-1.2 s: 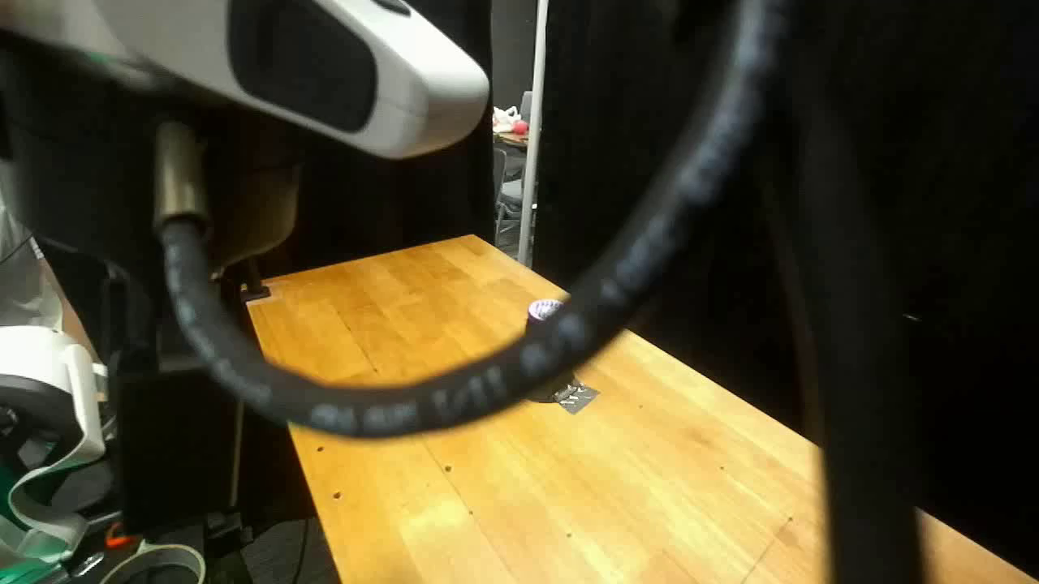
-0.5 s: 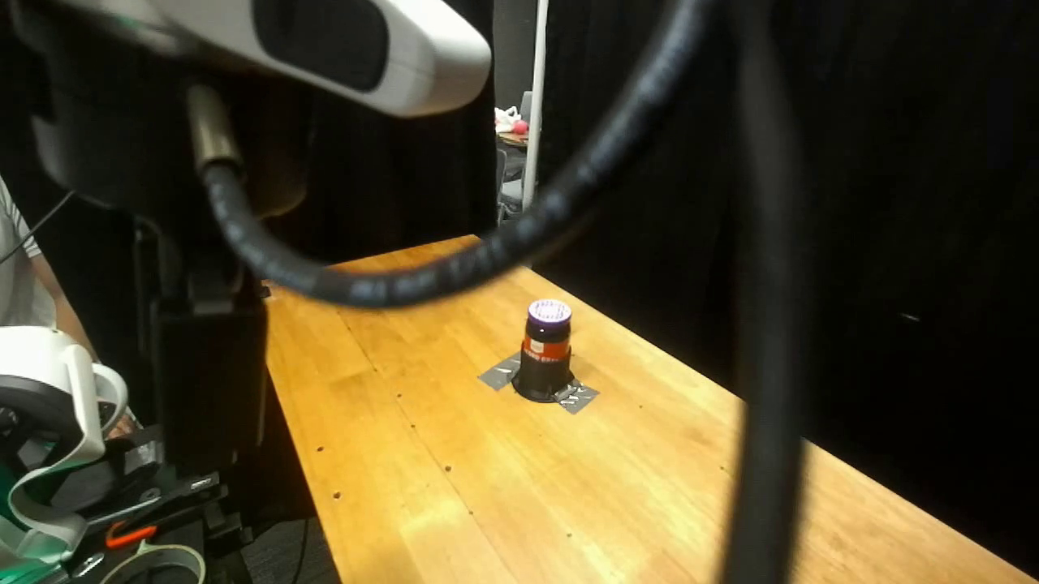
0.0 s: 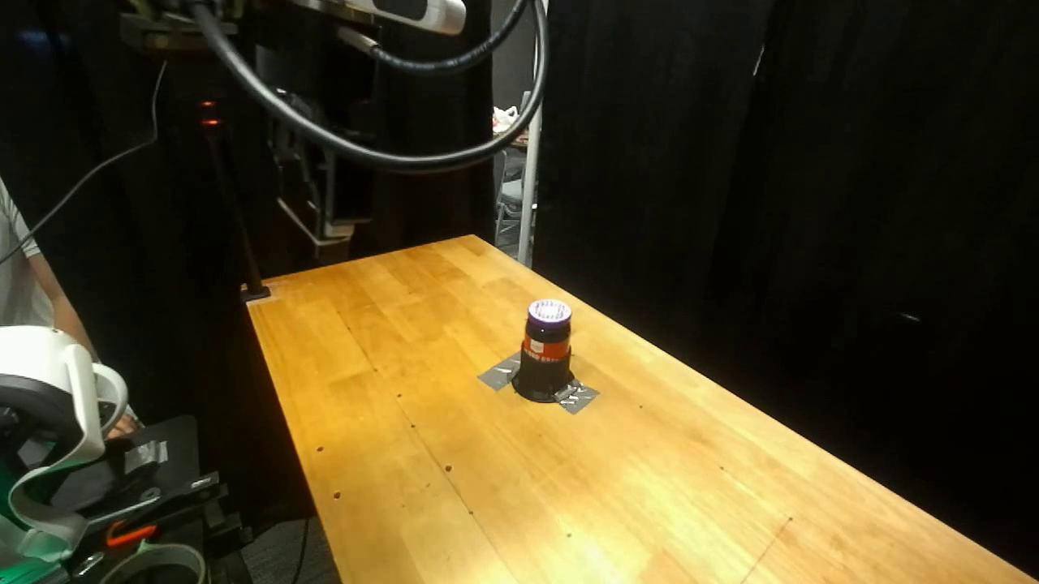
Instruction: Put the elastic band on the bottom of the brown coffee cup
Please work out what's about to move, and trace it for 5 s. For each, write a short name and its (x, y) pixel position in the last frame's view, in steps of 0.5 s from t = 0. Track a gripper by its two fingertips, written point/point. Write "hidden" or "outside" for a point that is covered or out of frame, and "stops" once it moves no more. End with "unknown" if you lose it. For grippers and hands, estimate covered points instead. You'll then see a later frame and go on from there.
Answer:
thin elastic band: (313, 224) (436, 232) (513, 253) (551, 279) (565, 298) (565, 313) (554, 315) (549, 319) (538, 327) (528, 327) (516, 317)
gripper: (331, 262)/(296, 213) (459, 255)/(424, 226) (534, 274)/(496, 253) (574, 298)/(538, 278) (585, 319)/(551, 297) (586, 335)/(553, 310) (569, 339)/(537, 311) (560, 340)/(531, 308) (540, 357)/(513, 324) (526, 342)/(514, 329) (513, 329)/(512, 328)

